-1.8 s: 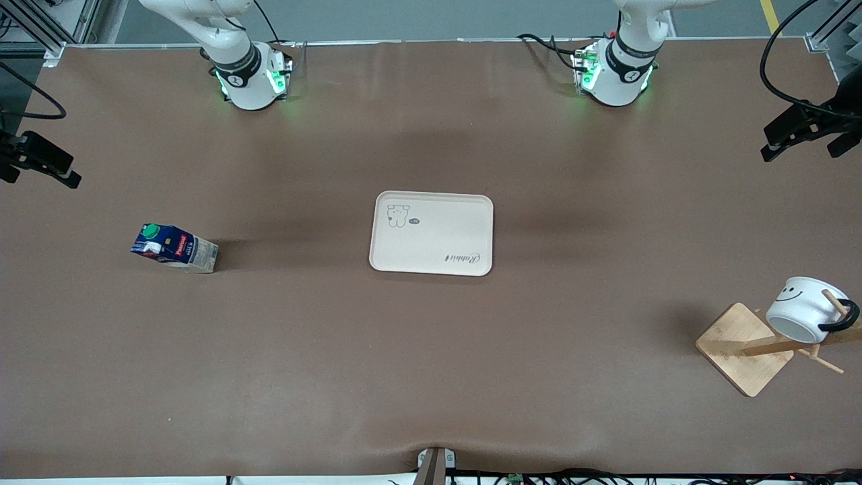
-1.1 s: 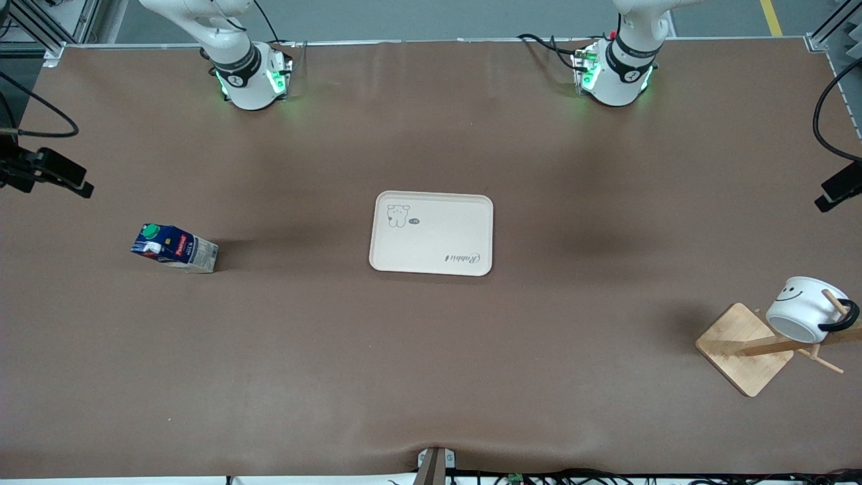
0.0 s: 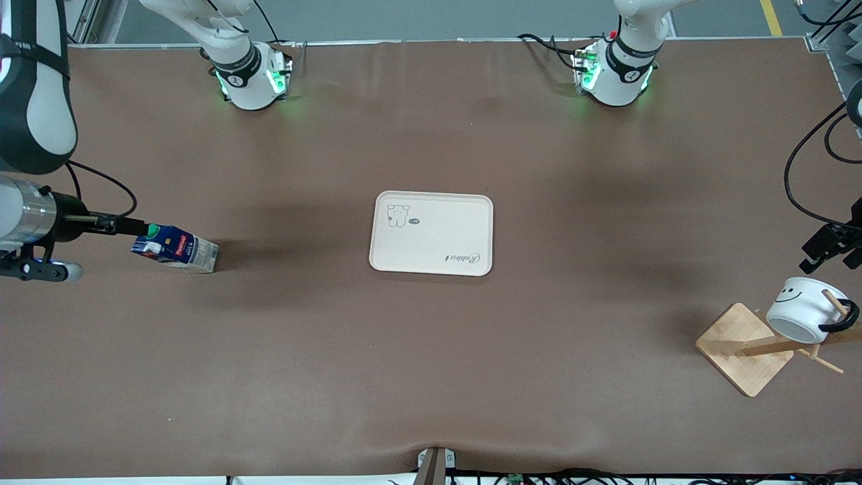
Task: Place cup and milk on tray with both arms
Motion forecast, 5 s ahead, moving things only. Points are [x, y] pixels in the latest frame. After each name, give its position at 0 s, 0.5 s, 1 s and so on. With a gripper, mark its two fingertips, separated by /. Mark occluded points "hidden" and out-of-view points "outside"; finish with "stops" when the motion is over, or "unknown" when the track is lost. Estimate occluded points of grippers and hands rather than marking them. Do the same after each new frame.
blue milk carton: [176, 248] [176, 248] [176, 248] [176, 248] [178, 248] [178, 246] [179, 244] [164, 250] [148, 264] [185, 260] [228, 254]
white mug with black handle: [808, 311] [811, 314] [817, 312] [814, 309] [808, 283] [797, 270] [786, 260] [704, 261] [585, 271] [535, 253] [494, 231]
robot's left gripper: [807, 271]/[848, 266] [798, 295]/[834, 291] [796, 305]/[803, 304] [797, 304]/[802, 304] [793, 271]/[793, 271] [790, 258]/[790, 258] [776, 248]/[776, 248] [689, 252]/[689, 252] [573, 262]/[573, 262] [488, 246]/[488, 246] [473, 226]/[473, 226]
robot's right gripper: [100, 225]/[145, 230] [107, 229]/[149, 236] [118, 234]/[157, 242] [127, 245]/[164, 255] [133, 240]/[169, 249] [133, 239]/[170, 245] [145, 233]/[169, 237] [129, 235]/[152, 238] [113, 248]/[138, 250] [115, 255]/[141, 257] [201, 240]/[227, 243]

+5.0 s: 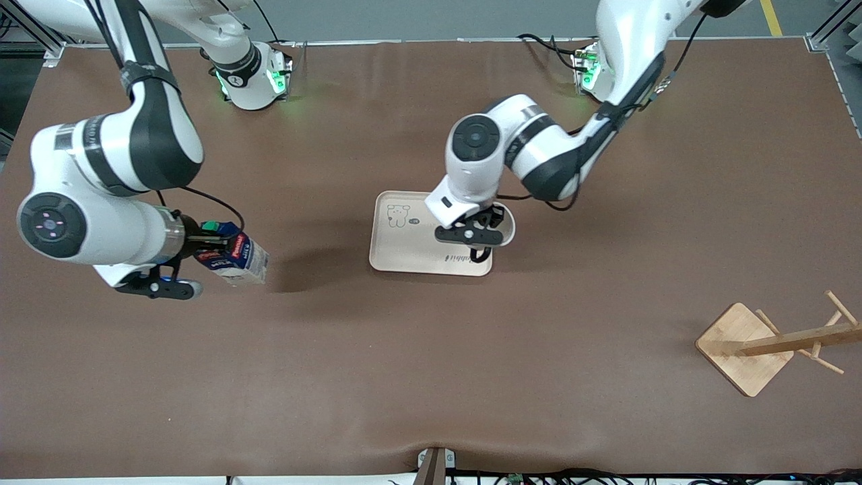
blue milk carton: [232, 253] [265, 238] [278, 232] [281, 229] [284, 227] [303, 224] [343, 218] [384, 212] [399, 209] stops
white mug with black handle: [490, 229] [480, 216] stops
robot's left gripper: [471, 224]/[471, 224] [464, 211]/[464, 211] [465, 207]/[465, 207] [466, 209]/[466, 209] [457, 215]/[472, 212] [443, 222]/[478, 214] [495, 241]/[539, 234] [597, 261]/[646, 251] [664, 246]/[717, 237] [725, 222]/[782, 215] [731, 201]/[792, 195]
robot's right gripper: [204, 238]/[230, 241] [244, 223]/[268, 227] [252, 218]/[276, 222] [252, 217]/[276, 222] [257, 216]/[281, 220] [277, 209]/[301, 213] [328, 196]/[351, 201] [366, 197]/[388, 201] [383, 193]/[404, 197] [376, 192]/[409, 198] [368, 195]/[407, 203]

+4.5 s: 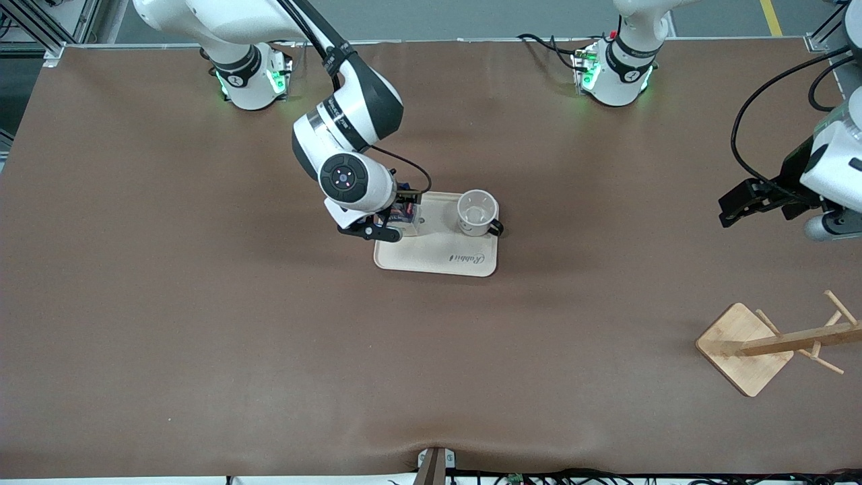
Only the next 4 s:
robot's left gripper: [724, 223]/[781, 216] [731, 202]/[792, 195] [728, 194]/[789, 190] [733, 164]/[793, 159] [737, 149]/[798, 145] [736, 146]/[797, 143] [736, 154]/[797, 151] [738, 152]/[799, 148] [745, 151]/[806, 146]
robot's right gripper: [376, 192]/[409, 197] [369, 195]/[407, 203] [331, 212]/[373, 224] [222, 251]/[262, 261] [73, 263]/[118, 261] outside/[40, 183] [3, 192]/[59, 198] stops

